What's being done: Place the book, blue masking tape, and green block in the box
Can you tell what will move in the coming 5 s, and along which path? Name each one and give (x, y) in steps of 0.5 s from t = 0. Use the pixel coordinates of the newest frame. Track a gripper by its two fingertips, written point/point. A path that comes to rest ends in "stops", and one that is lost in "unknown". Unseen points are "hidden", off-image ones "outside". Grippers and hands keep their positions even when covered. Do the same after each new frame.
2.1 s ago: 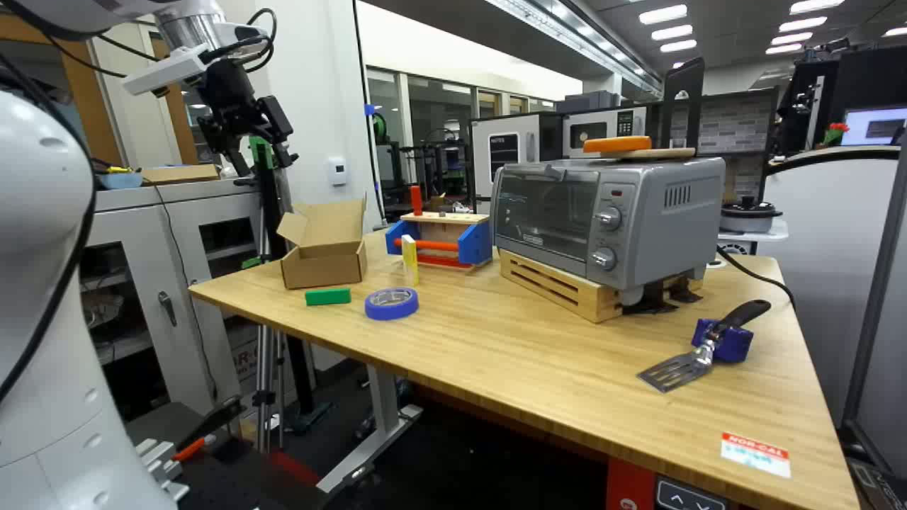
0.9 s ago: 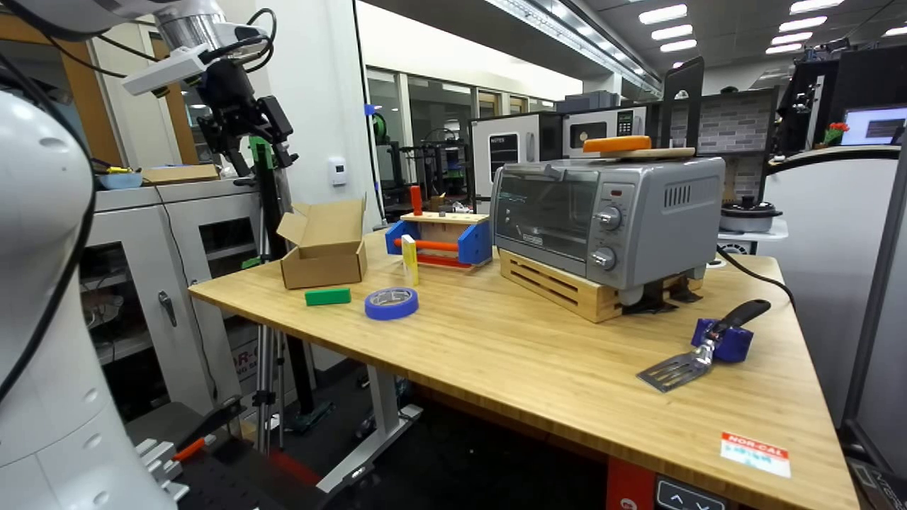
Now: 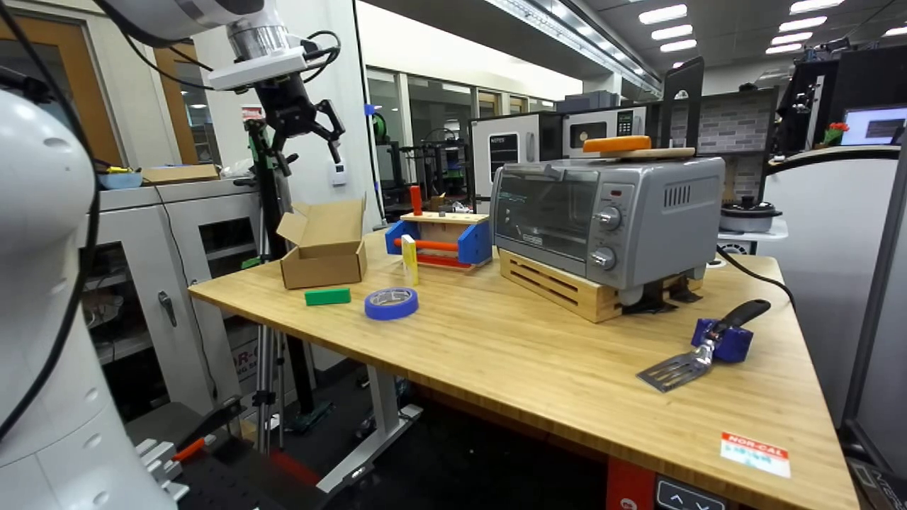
gripper: (336, 163)/(290, 175) (363, 166)/(320, 180) (366, 166)/(325, 177) (371, 166)/(329, 176) (371, 167)/(329, 177) (389, 180)/(349, 187) (404, 181)/(367, 189) (413, 196)/(376, 202) (406, 198)/(370, 203) stops

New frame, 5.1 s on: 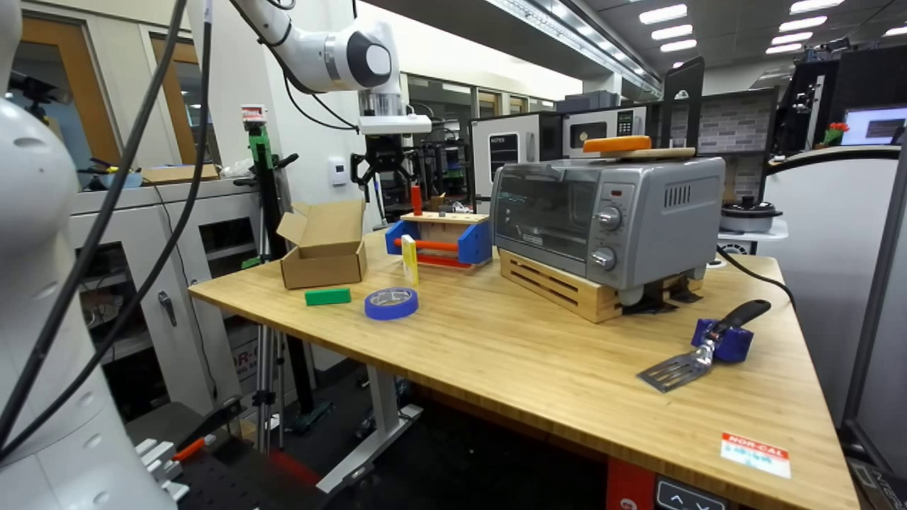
gripper: (406, 199)/(369, 203) (410, 201)/(373, 206) (423, 221)/(386, 225) (422, 226)/(386, 229) (422, 239)/(385, 241) (421, 240)/(385, 241) (425, 239)/(389, 241) (427, 244)/(391, 245) (424, 248)/(390, 248) (414, 251)/(399, 251) (406, 250)/(401, 250)

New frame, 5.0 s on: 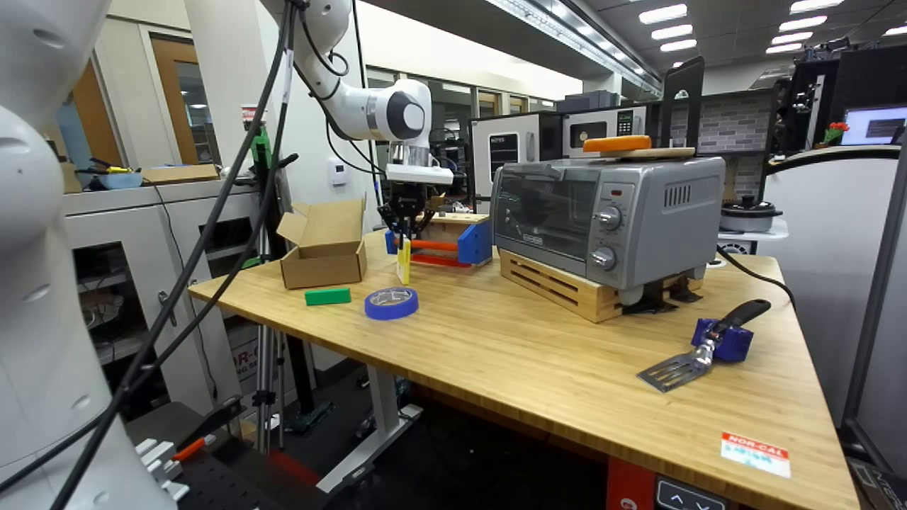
small yellow book: (404, 261) (401, 243) (402, 227) (387, 219) (371, 211) (357, 213) (340, 220) (350, 231) (343, 234) (334, 236) (332, 246)
gripper: (406, 250)/(401, 250) (404, 232)/(398, 232) (403, 215)/(398, 216) (395, 206)/(390, 207) (370, 201)/(365, 202) (354, 202)/(349, 203) (340, 209)/(335, 210) (349, 218)/(344, 219) (343, 221)/(338, 222) (334, 224)/(329, 224) (336, 234)/(331, 234)

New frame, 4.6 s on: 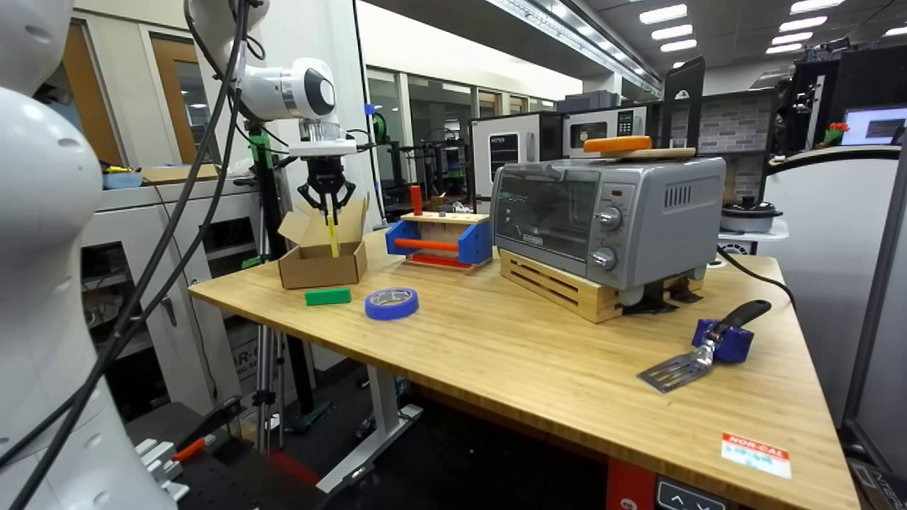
small yellow book: (333, 238) (332, 249) (335, 253) (339, 254) (343, 255) (347, 255) (353, 256) stops
gripper: (334, 225)/(329, 225) (336, 236)/(330, 236) (339, 241)/(333, 241) (342, 239)/(337, 239) (346, 241)/(340, 241) (350, 242)/(345, 242) (359, 241)/(341, 241) (366, 238)/(331, 238) (367, 235)/(332, 235) (371, 200)/(334, 205) (355, 203)/(313, 206)

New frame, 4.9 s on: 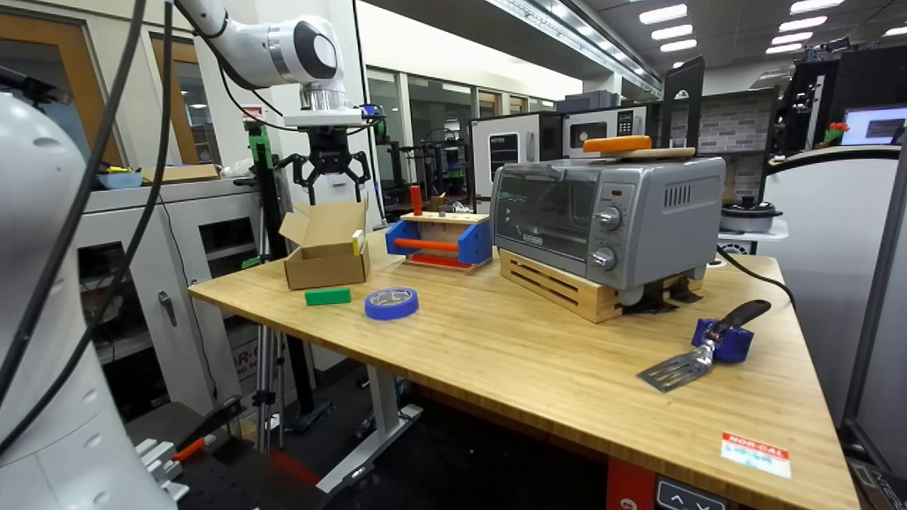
gripper: (356, 202)/(315, 205) (357, 206)/(315, 208) (357, 219)/(315, 220) (393, 225)/(352, 226) (406, 245)/(366, 245) (406, 251)/(367, 250) (395, 264)/(357, 260) (389, 270)/(351, 264) (386, 285)/(351, 275) (385, 291)/(350, 279) (390, 292)/(355, 281)

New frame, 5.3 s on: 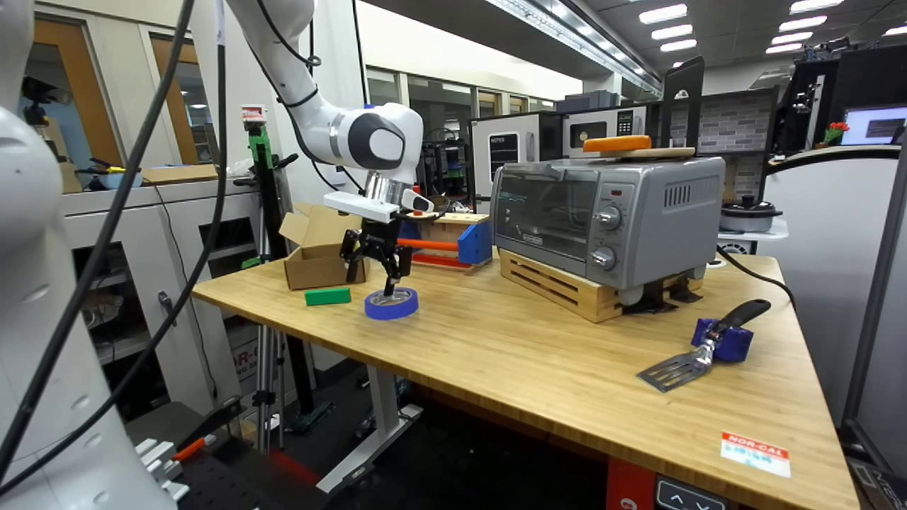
blue masking tape roll: (391, 303) (391, 303) (391, 303) (391, 303) (391, 303) (391, 303) (391, 303) (392, 296) (393, 282) (368, 247) (349, 226)
gripper: (386, 295)/(351, 283) (390, 293)/(353, 283) (386, 302)/(347, 293) (388, 304)/(348, 297) (388, 301)/(347, 295) (387, 303)/(347, 296) (378, 307)/(351, 303) (372, 307)/(359, 305) (375, 293)/(368, 292) (355, 246)/(347, 247) (328, 227)/(321, 229)

